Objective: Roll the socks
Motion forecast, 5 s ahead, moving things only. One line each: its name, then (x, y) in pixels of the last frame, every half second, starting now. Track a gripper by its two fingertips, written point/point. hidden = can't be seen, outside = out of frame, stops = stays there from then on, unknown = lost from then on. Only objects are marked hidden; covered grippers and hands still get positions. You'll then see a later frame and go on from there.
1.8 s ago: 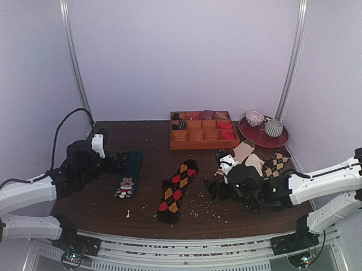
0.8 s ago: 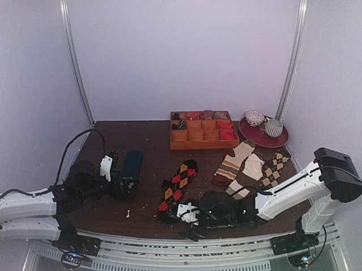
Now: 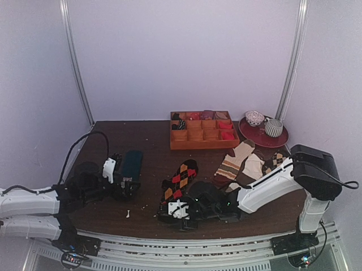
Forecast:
black, red and orange argyle socks: (176, 190) (177, 188) (179, 184) stops
left gripper: (136, 194)/(140, 183) (136, 194)/(141, 184) (141, 195)/(144, 189) (156, 203)/(153, 193) (170, 210)/(165, 197) (178, 212)/(177, 202) (182, 211)/(180, 205) (183, 211)/(182, 207) stops
right gripper: (169, 227)/(159, 215) (167, 219)/(160, 211) (173, 209)/(169, 204) (177, 206)/(174, 202) (177, 207)/(174, 203) (178, 207)/(174, 204) (178, 208)/(175, 204) (180, 208)/(176, 204) (182, 219)/(179, 207) (181, 221)/(177, 208) (182, 219)/(174, 207)

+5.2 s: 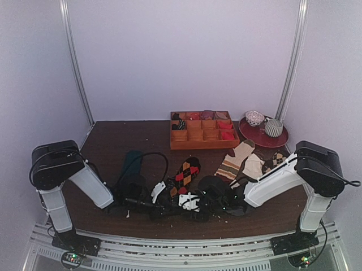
black, red and orange argyle socks: (182, 184) (182, 184) (182, 184) (186, 184) (187, 184) (188, 185) (188, 186) (187, 186) (186, 187) (185, 191) (185, 191)
left gripper: (183, 211)/(182, 208) (179, 212)/(177, 203) (163, 207)/(159, 196) (172, 211)/(170, 201) (176, 212)/(175, 204) (180, 211)/(180, 206) (183, 211)/(182, 207) (184, 212)/(183, 208) (184, 213)/(183, 209) (182, 217)/(182, 213) (182, 219)/(181, 214)
right gripper: (182, 217)/(174, 207) (178, 212)/(173, 206) (173, 210)/(170, 206) (184, 210)/(180, 207) (184, 211)/(180, 207) (184, 211)/(180, 208) (184, 212)/(180, 208) (186, 207)/(184, 193) (191, 197)/(191, 166) (187, 217)/(185, 200) (187, 225)/(178, 212)

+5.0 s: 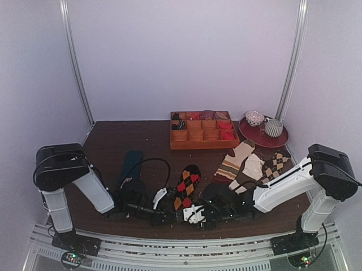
left gripper: (182, 218)/(181, 214) (178, 218)/(174, 205) (160, 192)/(144, 171) (169, 205)/(159, 185) (178, 227)/(176, 207) (181, 225)/(179, 210) (181, 221)/(181, 213) (179, 219)/(179, 214) (180, 219)/(180, 215) (179, 220)/(179, 215) (171, 221)/(172, 212)
right gripper: (187, 225)/(179, 212) (184, 223)/(176, 212) (184, 219)/(180, 213) (185, 218)/(182, 214) (188, 218)/(184, 214) (188, 219)/(185, 215) (190, 219)/(187, 213) (198, 216)/(199, 189) (193, 229)/(187, 210) (188, 233)/(177, 220) (184, 224)/(176, 214)

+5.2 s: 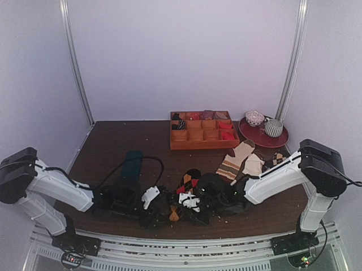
left gripper: (166, 221)/(167, 209) (166, 222)/(168, 206) (174, 226)/(173, 209) (179, 228)/(177, 212) (182, 227)/(180, 215) (181, 225)/(180, 219) (180, 223)/(180, 219) (180, 223)/(180, 219) (174, 222)/(171, 211) (170, 224)/(168, 206) (177, 226)/(177, 210)
right gripper: (183, 220)/(176, 211) (182, 220)/(178, 216) (184, 223)/(180, 219) (185, 224)/(182, 220) (187, 224)/(183, 220) (189, 223)/(188, 207) (188, 225)/(184, 206) (186, 228)/(177, 215) (182, 225)/(175, 216) (180, 221)/(177, 216) (183, 223)/(180, 218)

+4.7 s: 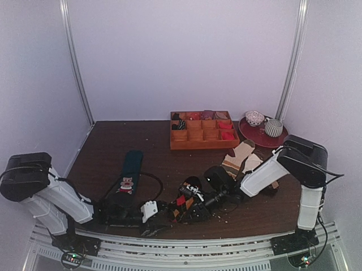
left gripper: (172, 226)/(173, 207) (179, 226)/(179, 211) (182, 223)/(183, 214) (184, 220)/(184, 214) (185, 220)/(184, 215) (185, 220)/(184, 214) (178, 223)/(175, 207) (178, 224)/(177, 204) (180, 222)/(181, 204) (181, 219)/(183, 204) (184, 217)/(185, 205)
right gripper: (182, 221)/(179, 217) (184, 223)/(180, 219) (185, 224)/(182, 220) (196, 218)/(195, 204) (194, 220)/(192, 204) (188, 225)/(181, 211) (187, 220)/(181, 210) (187, 215)/(183, 209) stops

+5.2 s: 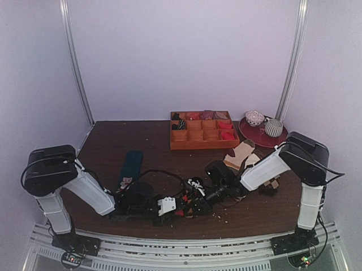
black, red and orange argyle socks: (189, 198) (196, 198) (202, 198) (203, 198) (198, 198) (194, 198) (192, 199) stops
left gripper: (184, 217)/(186, 206) (191, 216)/(193, 200) (197, 215)/(197, 200) (197, 215)/(197, 202) (192, 219)/(192, 202) (187, 223)/(187, 203) (186, 224)/(187, 204) (188, 219)/(189, 204) (189, 217)/(189, 203) (187, 217)/(187, 201) (183, 219)/(184, 198)
right gripper: (188, 214)/(184, 208) (200, 215)/(198, 198) (205, 222)/(201, 202) (204, 219)/(198, 204) (199, 217)/(193, 206) (193, 214)/(189, 207) (193, 214)/(191, 203) (198, 215)/(198, 195) (197, 221)/(195, 200) (193, 222)/(190, 204) (192, 216)/(187, 203)

